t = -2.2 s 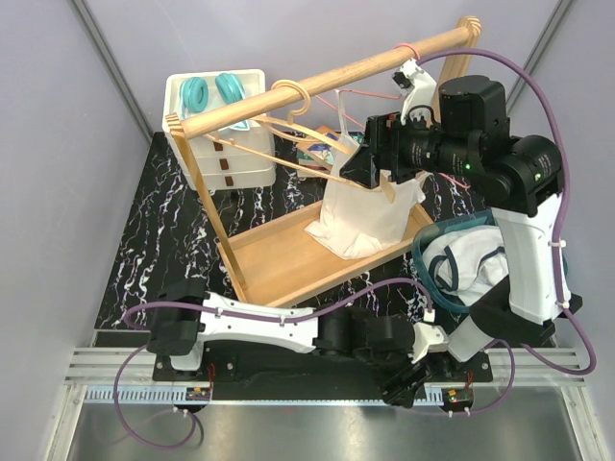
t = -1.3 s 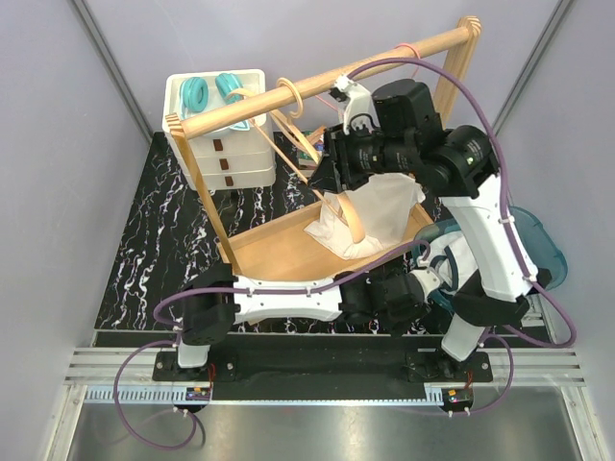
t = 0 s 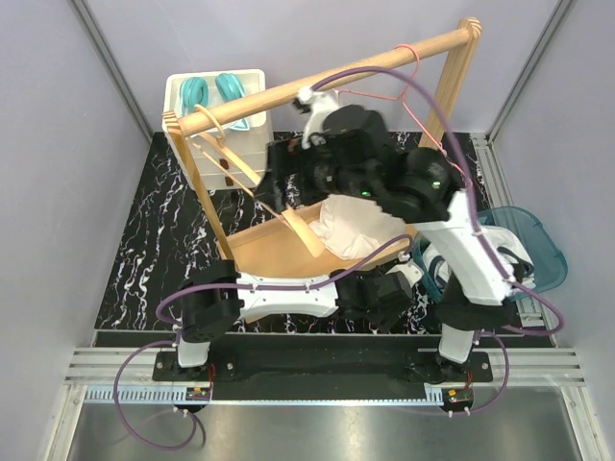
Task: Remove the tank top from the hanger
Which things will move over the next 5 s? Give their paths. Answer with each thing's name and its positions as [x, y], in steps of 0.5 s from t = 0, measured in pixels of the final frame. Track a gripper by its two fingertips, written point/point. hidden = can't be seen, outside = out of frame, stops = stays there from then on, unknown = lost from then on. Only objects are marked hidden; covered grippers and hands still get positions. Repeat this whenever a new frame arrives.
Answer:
wooden hanger: [250, 180] [251, 180] [247, 181] [241, 185] [244, 186] [243, 186] [247, 182] [246, 175] [238, 169] [231, 164] [228, 163]
pink wire hanger: [392, 123] [392, 123] [392, 123] [392, 123] [392, 123] [394, 125] [394, 126] [396, 125] [394, 121] [393, 113] [393, 106]
white tank top: [364, 200] [364, 200] [364, 200] [364, 200] [364, 200] [364, 200] [364, 200] [367, 199] [367, 199] [360, 185] [357, 170]
robot's left gripper: [372, 300]/[389, 318] [394, 288]/[412, 307] [424, 281]/[443, 302] [420, 265]/[442, 287] [412, 199]/[440, 214] [406, 157]/[437, 161] [405, 147]/[434, 148] [409, 138]/[434, 138] [421, 139]/[437, 138] [429, 132]/[444, 131] [438, 130]/[438, 130]
robot's right gripper: [258, 193]/[294, 180] [382, 147]/[425, 145] [436, 130]/[485, 135] [432, 157]/[473, 163] [421, 172]/[455, 175] [420, 188]/[436, 188] [414, 201]/[438, 202] [428, 226]/[452, 230] [444, 237]/[468, 239] [453, 242]/[477, 244] [459, 242]/[484, 243]

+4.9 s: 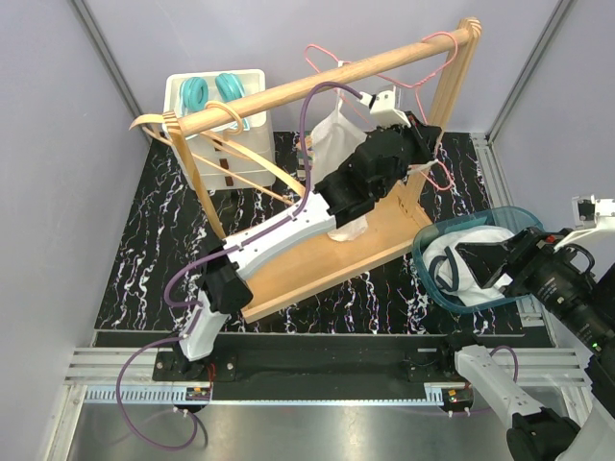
wooden hanger: [228, 162] [229, 165] [245, 172] [246, 177] [243, 181] [237, 183] [230, 183] stops
pink wire hanger: [392, 106] [396, 108] [415, 151] [407, 189] [401, 211] [397, 219] [395, 222] [392, 225] [389, 228] [383, 229] [384, 191]
white tank top: [354, 168] [366, 176] [375, 198] [368, 224] [365, 239] [366, 245] [366, 247] [367, 248] [372, 239] [374, 237] [361, 270]
robot's left gripper: [437, 128]/[437, 128] [441, 139]/[441, 139] [444, 189]/[444, 189] [419, 243]/[419, 243] [404, 270]/[404, 270] [396, 273]/[396, 273] [394, 275]/[394, 275] [391, 277]/[391, 277] [387, 281]/[387, 281] [380, 282]/[380, 282] [393, 247]/[393, 247]
robot's right gripper: [459, 242]/[485, 243] [454, 237]/[481, 238] [448, 228]/[475, 229] [456, 224]/[483, 229] [425, 203]/[444, 206] [406, 172]/[417, 171] [406, 164]/[414, 163] [410, 165]/[410, 165] [429, 139]/[429, 139] [418, 142]/[418, 142] [397, 195]/[401, 196]

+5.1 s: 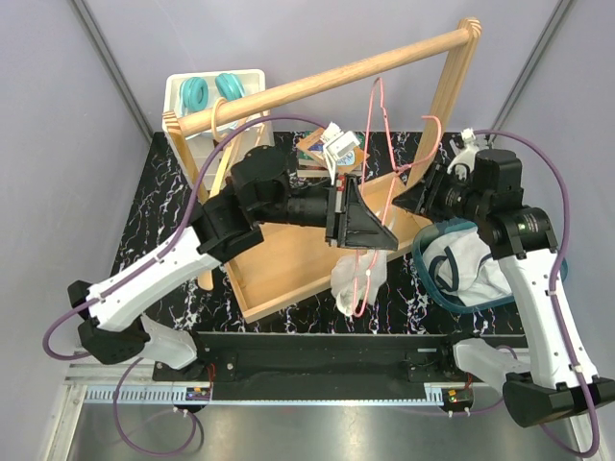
pink wire hanger: [384, 186] [390, 182] [394, 176] [389, 176] [389, 178] [388, 180] [388, 181] [388, 181] [386, 179] [379, 175] [369, 175]
white tank top: [359, 275] [358, 279] [358, 279] [359, 279] [359, 279] [358, 279] [358, 279] [359, 279] [361, 281] [367, 286] [376, 293]
robot's left gripper: [398, 242]/[398, 242] [409, 225]/[409, 225] [417, 216]/[417, 216] [416, 217]/[416, 217] [412, 216]/[412, 216] [413, 219]/[413, 219] [413, 219]/[413, 219] [413, 219]/[413, 219] [413, 215]/[413, 215] [407, 207]/[407, 207] [398, 201]/[398, 201]
robot's right gripper: [395, 201]/[403, 204] [395, 247]/[414, 246] [392, 275]/[401, 266] [396, 274]/[403, 265] [404, 262]/[414, 256] [383, 261]/[389, 255] [384, 273]/[387, 266] [380, 259]/[382, 253] [389, 270]/[389, 270] [406, 278]/[406, 278] [428, 302]/[428, 302]

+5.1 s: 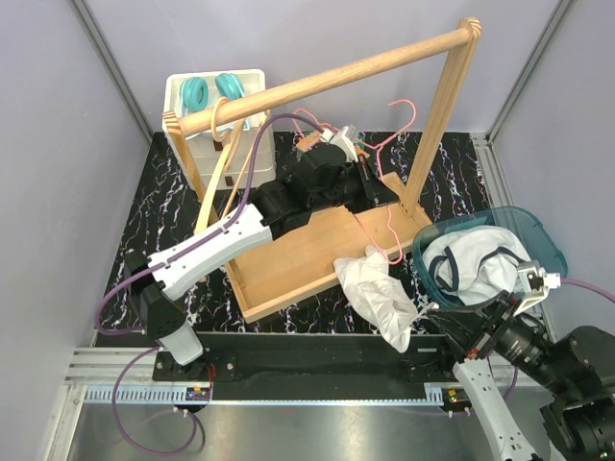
pink wire hanger: [366, 175] [354, 161] [348, 156] [346, 156] [346, 156] [347, 157] [348, 158] [372, 165] [395, 155] [402, 126] [400, 118]
robot's left gripper: [396, 196]/[396, 196] [388, 168]/[388, 168] [389, 163]/[389, 163] [385, 172]/[385, 172] [381, 177]/[381, 177] [383, 177]/[383, 177] [385, 178]/[385, 178] [392, 185]/[395, 182] [392, 192]/[399, 187] [397, 211]/[404, 207] [394, 248]/[405, 251]
robot's right gripper: [430, 308]/[430, 308] [428, 302]/[428, 302] [423, 252]/[423, 252] [413, 242]/[434, 250] [400, 255]/[418, 251] [382, 232]/[393, 235] [361, 234]/[367, 235] [380, 239]/[380, 239] [409, 245]/[409, 245] [423, 216]/[423, 216] [409, 196]/[409, 196]

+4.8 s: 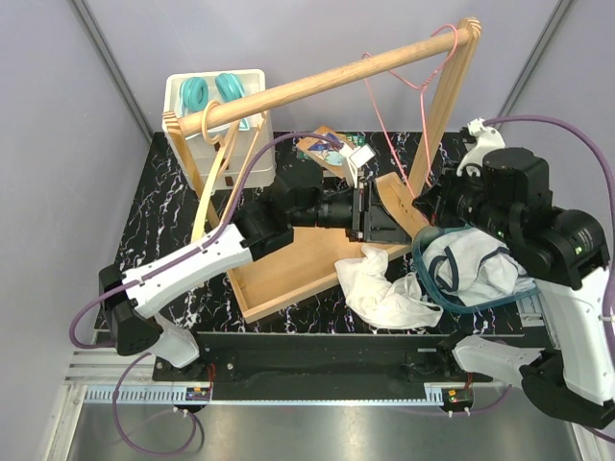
pink wire hanger: [406, 110] [394, 128] [393, 129] [391, 130] [400, 130] [398, 129] [389, 129] [392, 130] [392, 130] [394, 130] [402, 130]
white tank top: [384, 291] [384, 291] [384, 291] [384, 291] [384, 291] [380, 294] [412, 259] [456, 260] [466, 273] [458, 274] [459, 274]
robot's left gripper: [404, 238]/[410, 237] [381, 249]/[395, 256] [381, 239]/[396, 249] [380, 237]/[394, 248] [370, 235]/[383, 247] [379, 237]/[393, 249] [385, 233]/[401, 245] [391, 232]/[408, 245] [388, 233]/[403, 246] [383, 232]/[398, 245] [394, 235]/[410, 248]
robot's right gripper: [418, 201]/[418, 201] [406, 206]/[406, 206] [399, 247]/[431, 253] [376, 291]/[405, 303] [370, 298]/[397, 314] [385, 308]/[385, 308] [409, 250]/[409, 250] [498, 221]/[498, 221] [451, 251]/[454, 252] [425, 243]/[449, 257] [425, 250]/[433, 255]

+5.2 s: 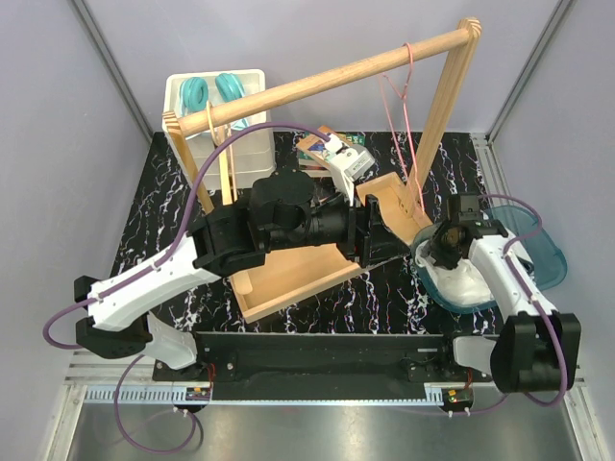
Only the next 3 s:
pink wire hanger: [405, 130] [403, 128] [401, 127] [394, 126] [405, 125] [396, 124] [393, 123]
robot's left gripper: [393, 235]/[409, 248] [384, 233]/[399, 246] [389, 225]/[405, 239] [268, 217]/[276, 234] [306, 226]/[318, 243] [386, 294]/[402, 321] [357, 309]/[374, 338]
robot's right gripper: [426, 256]/[436, 264] [432, 262]/[448, 275] [424, 234]/[451, 257] [408, 239]/[434, 258] [405, 243]/[430, 262] [402, 254]/[427, 274] [401, 256]/[425, 276]

